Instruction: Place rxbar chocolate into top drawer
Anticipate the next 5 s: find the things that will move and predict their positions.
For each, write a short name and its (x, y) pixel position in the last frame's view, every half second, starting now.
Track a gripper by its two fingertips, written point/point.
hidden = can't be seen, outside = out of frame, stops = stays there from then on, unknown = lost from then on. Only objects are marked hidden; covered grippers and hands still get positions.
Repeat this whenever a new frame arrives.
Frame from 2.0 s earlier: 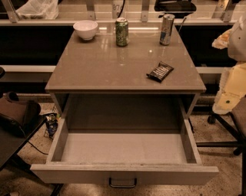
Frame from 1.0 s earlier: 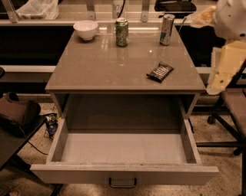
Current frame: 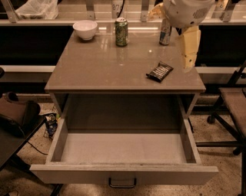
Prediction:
robot gripper with yellow fingers: (148, 18)/(186, 71) (147, 18)/(186, 68) (149, 19)/(192, 59) (150, 20)/(197, 51) (151, 23)/(196, 53) (151, 29)/(194, 57) (148, 38)/(191, 59) (148, 45)/(192, 65) (147, 53)/(194, 72) (145, 53)/(190, 73) (140, 53)/(183, 72)

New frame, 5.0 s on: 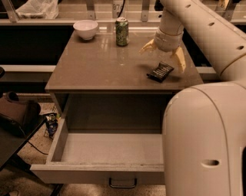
black rxbar chocolate bar: (160, 72) (160, 72) (160, 72) (159, 73) (155, 71) (154, 66) (152, 58) (160, 68) (164, 87) (161, 98) (156, 108)
robot gripper with yellow fingers: (140, 53)/(183, 72) (141, 58)/(180, 75) (146, 62)/(175, 75) (152, 65)/(170, 74) (151, 64)/(165, 73) (150, 59)/(164, 68) (149, 51)/(163, 58) (156, 59)/(170, 71) (161, 76)/(173, 92) (158, 87)/(170, 103) (153, 98)/(164, 114)

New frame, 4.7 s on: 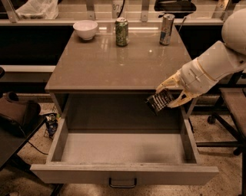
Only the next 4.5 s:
black rxbar chocolate bar: (160, 101) (154, 112) (148, 122) (147, 124) (146, 124) (147, 131) (148, 138) stops
robot gripper with yellow fingers: (156, 91)/(169, 106) (151, 102)/(162, 117) (146, 113)/(155, 129) (146, 115)/(154, 131) (146, 115)/(153, 131) (145, 107)/(162, 139) (143, 99)/(170, 148) (151, 93)/(175, 144) (175, 75)/(190, 132) (190, 63)/(201, 124)

